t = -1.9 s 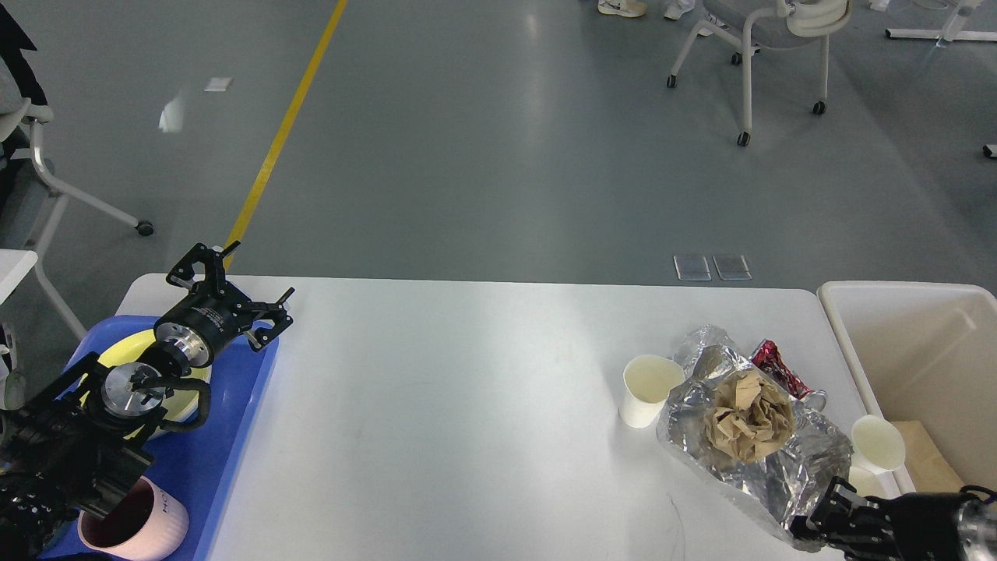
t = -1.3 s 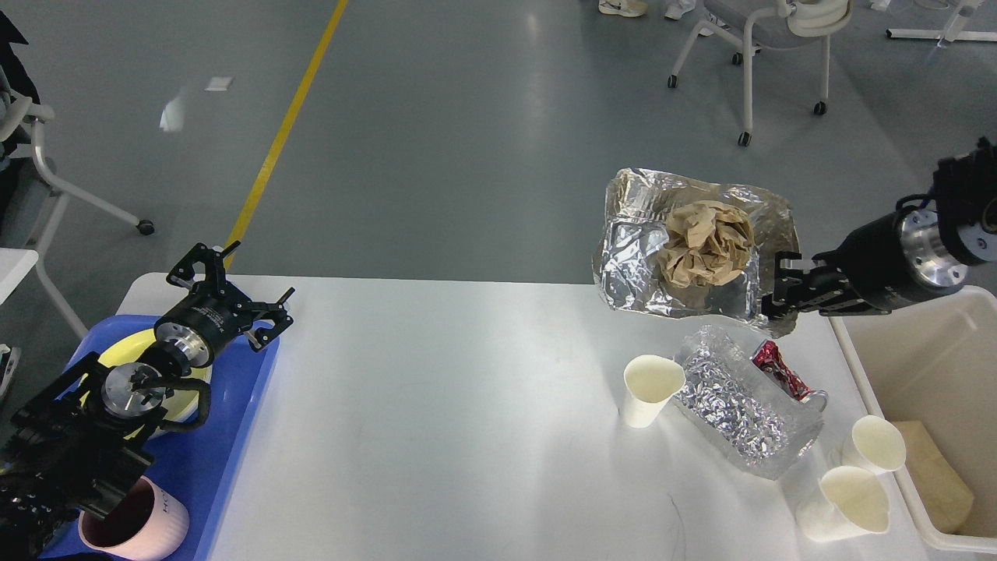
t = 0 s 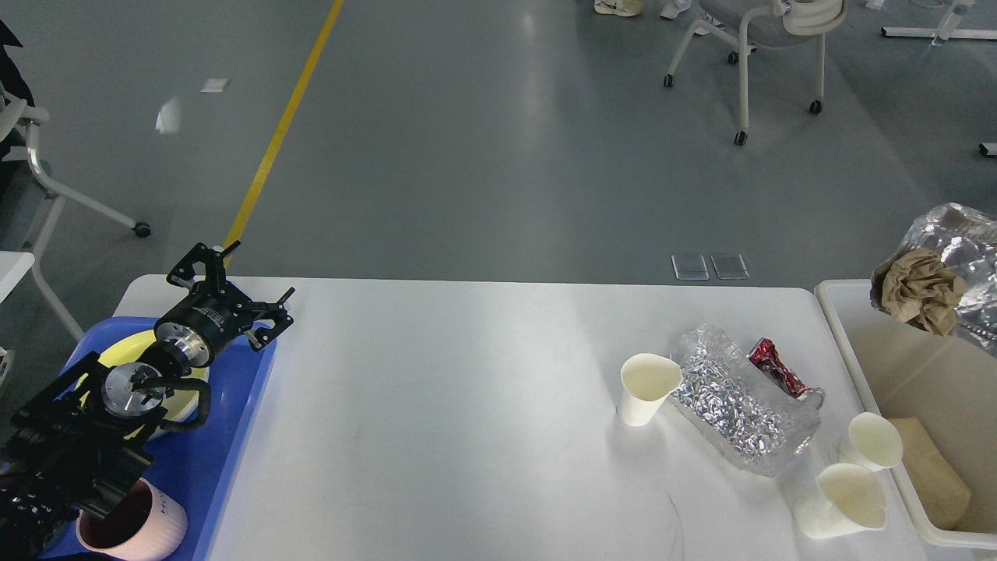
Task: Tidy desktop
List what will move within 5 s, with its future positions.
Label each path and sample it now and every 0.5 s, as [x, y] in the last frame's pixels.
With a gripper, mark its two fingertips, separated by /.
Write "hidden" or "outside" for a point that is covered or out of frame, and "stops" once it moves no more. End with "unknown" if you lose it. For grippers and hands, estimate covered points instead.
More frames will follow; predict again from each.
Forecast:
aluminium foil tray: [966, 277] [994, 332] [980, 428] [963, 506] stops
crumpled brown paper: [919, 290] [962, 353] [964, 444] hidden hidden hidden hidden hidden hidden hidden hidden
robot's right gripper: outside outside outside outside [833, 135]/[884, 174] [634, 297]/[703, 316] [617, 344]/[690, 351] [769, 329]/[836, 360] [853, 396]/[916, 445] [877, 436]/[940, 487] [876, 445]/[935, 497]

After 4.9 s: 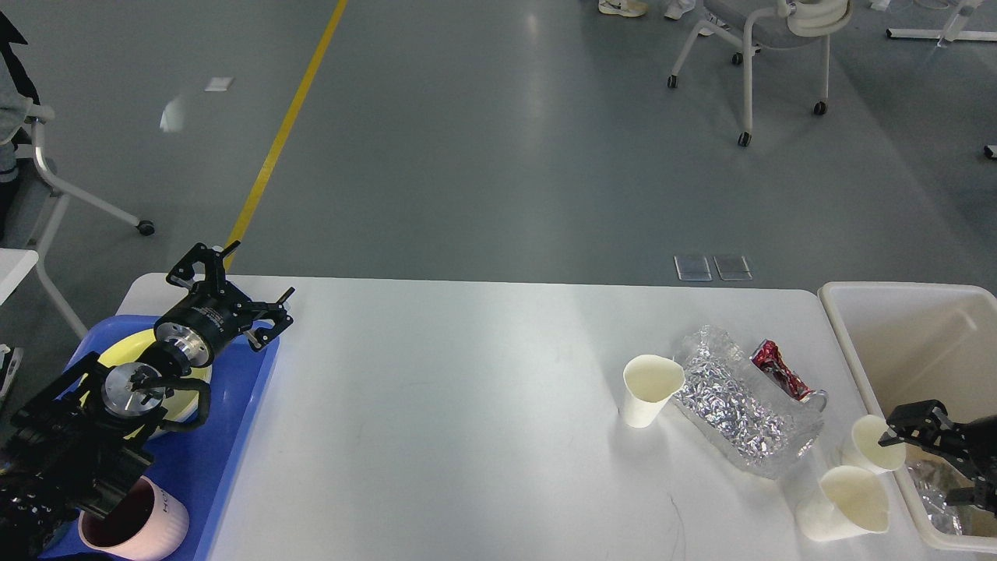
white paper cup: [869, 447] [869, 447] [870, 448] [872, 448] [862, 418] [791, 326] [721, 234] [917, 268] hidden [910, 446] [929, 485]
robot's right gripper: [881, 445]/[941, 497] [873, 451]/[926, 497] [884, 475]/[884, 475] [876, 473]/[876, 473] [870, 432]/[870, 432] [797, 246]/[797, 246] [692, 240]/[692, 240] [935, 291]/[935, 291] outside [973, 359]/outside [966, 328]/outside

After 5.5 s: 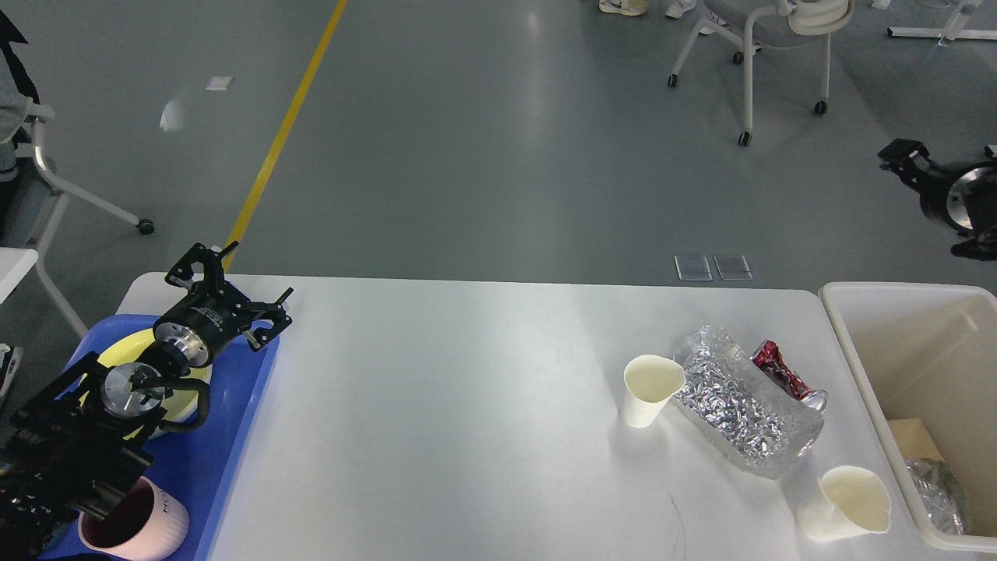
white paper cup: [844, 503] [844, 503] [844, 503] [844, 503] [844, 503] [844, 503] [844, 503] [843, 501] [857, 485] [805, 256] [603, 205]
robot's right gripper: [847, 124]/[897, 166] [617, 188]/[683, 210] [686, 274]/[752, 296] [849, 395]/[922, 433] [876, 469]/[950, 517] [849, 493]/[910, 548] [860, 522]/[874, 535] [859, 531]/[859, 531] [878, 500]/[878, 500] [808, 266]/[808, 266] [617, 218]/[617, 218]

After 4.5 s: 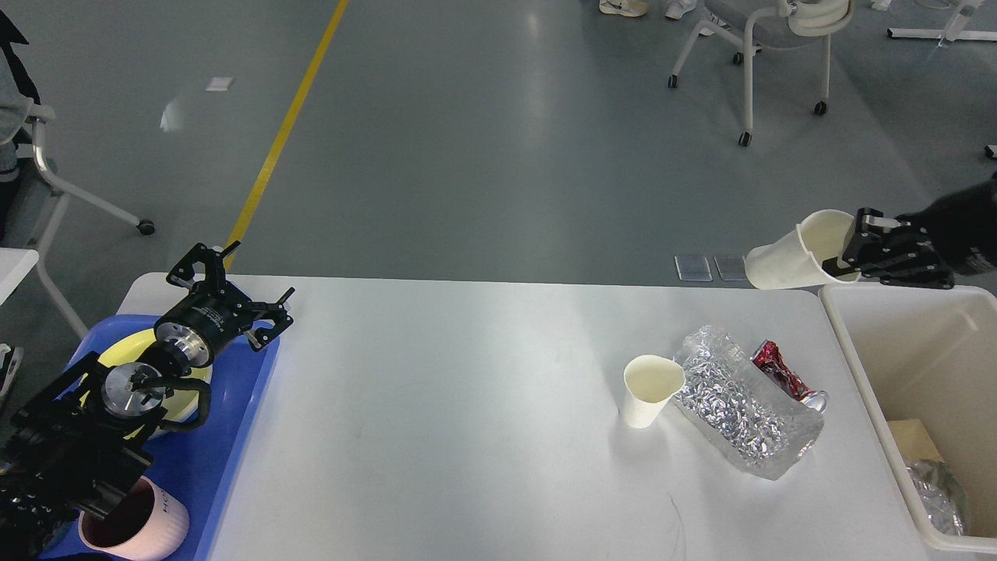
white paper cup: [804, 252] [600, 205] [764, 226] [969, 335] [974, 386] [913, 467] hidden hidden hidden hidden hidden
robot's right gripper: [804, 263]/[804, 263] [617, 219]/[617, 219] [818, 251]/[818, 251] outside [987, 386]/outside [967, 344]/outside [768, 117]/[825, 150] [613, 248]/[683, 259] [737, 318]/[796, 350] [786, 423]/[840, 468] [780, 464]/[780, 464]

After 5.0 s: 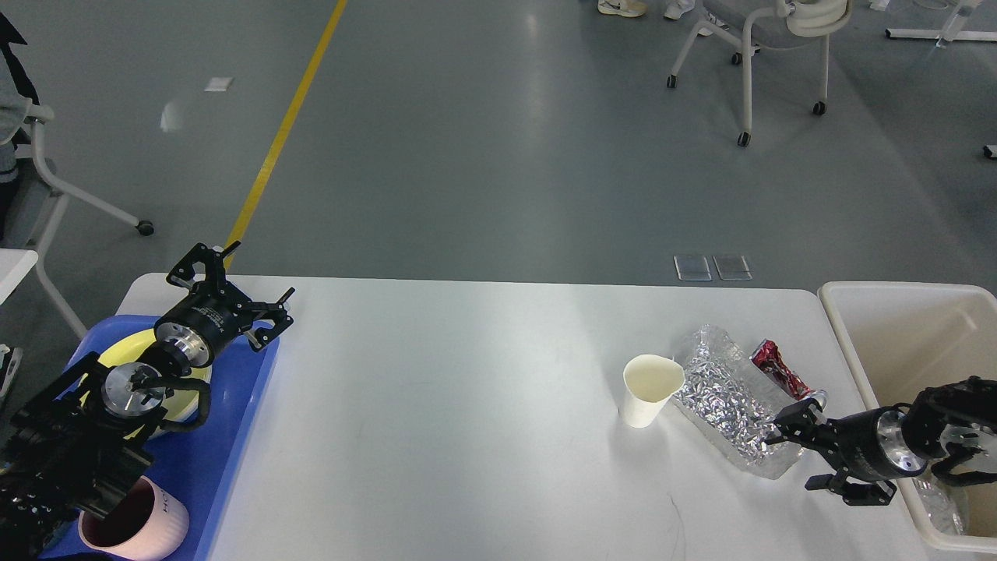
crinkled silver foil sheet: [742, 402] [738, 407] [735, 389] [725, 273] [582, 165] [616, 186] [886, 226] [990, 354] [926, 434] [950, 502] [950, 502]
robot's right gripper: [780, 464]/[780, 464] [778, 469]/[778, 469] [778, 441]/[778, 441] [791, 330]/[791, 330] [630, 190]/[630, 190] [623, 218]/[623, 218] [960, 286]/[960, 286] outside outside [940, 309]/[973, 365] [722, 146]/[774, 183]

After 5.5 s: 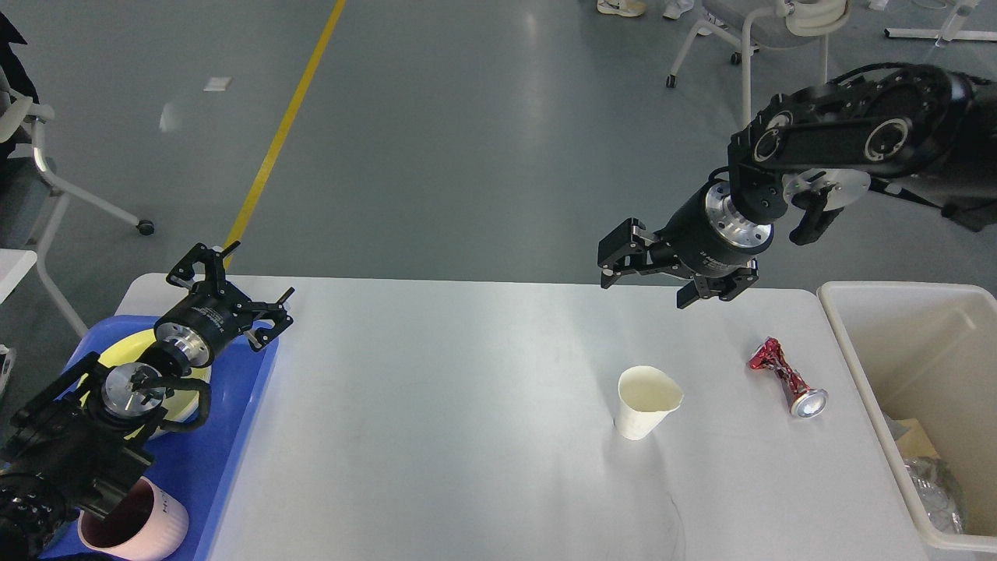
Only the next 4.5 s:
white paper cup: [646, 402] [646, 402] [646, 402] [646, 402] [646, 402] [629, 401] [596, 399] [546, 449] [552, 478] [530, 450]
robot's right gripper: [605, 286]/[675, 303] [661, 328]/[724, 350] [661, 379]/[726, 400] [663, 381]/[725, 405] [662, 378]/[722, 408] [672, 387]/[731, 418] [668, 402]/[724, 436] [660, 382]/[716, 415] [672, 343]/[733, 374] [660, 306]/[736, 328]

